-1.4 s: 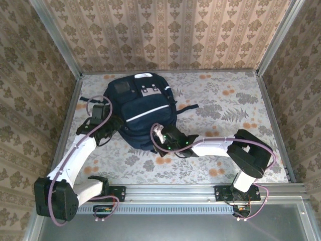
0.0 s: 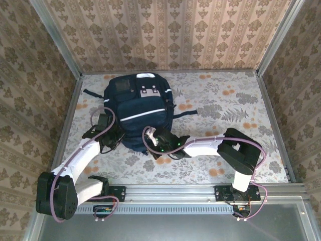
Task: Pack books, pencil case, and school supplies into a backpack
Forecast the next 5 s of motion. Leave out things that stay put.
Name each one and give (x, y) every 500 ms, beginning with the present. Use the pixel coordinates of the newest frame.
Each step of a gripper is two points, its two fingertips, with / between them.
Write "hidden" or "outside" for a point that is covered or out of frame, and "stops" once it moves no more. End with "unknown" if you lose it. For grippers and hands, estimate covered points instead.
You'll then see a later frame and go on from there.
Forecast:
navy blue backpack: (139, 111) (139, 111) (139, 111) (139, 112) (137, 112) (135, 112) (133, 112) (132, 112) (132, 112) (133, 112) (143, 111)
left gripper: (124, 135)/(122, 138) (123, 135)/(121, 138) (122, 134)/(120, 137) (121, 135)/(119, 138) (120, 137)/(118, 140) (120, 139)/(118, 142) (119, 141)/(117, 144) (116, 140)/(114, 143) (114, 140)/(112, 143) (120, 140)/(118, 143) (151, 137)/(147, 140)
right gripper: (147, 150)/(148, 147) (155, 147)/(156, 144) (163, 143)/(164, 141) (166, 140)/(167, 138) (158, 144)/(159, 141) (149, 147)/(150, 144) (143, 149)/(144, 147) (151, 145)/(152, 143) (159, 137)/(160, 135) (163, 131)/(164, 128) (178, 124)/(191, 115)

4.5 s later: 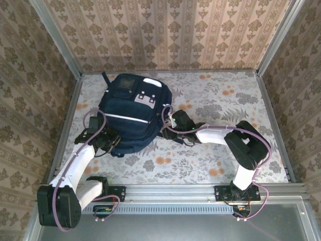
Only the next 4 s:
navy blue backpack: (133, 112) (143, 111) (150, 116) (158, 122) (160, 124) stops
left gripper: (120, 140)/(118, 143) (151, 137)/(147, 140) (147, 126)/(134, 127) (143, 115)/(121, 114) (121, 106)/(96, 105) (115, 119)/(92, 121) (116, 114)/(93, 115) stops
right gripper: (163, 131)/(164, 128) (178, 124)/(191, 115) (183, 120)/(202, 113) (188, 116)/(214, 111) (202, 98)/(231, 98) (218, 116)/(243, 119) (215, 112)/(240, 112) stops

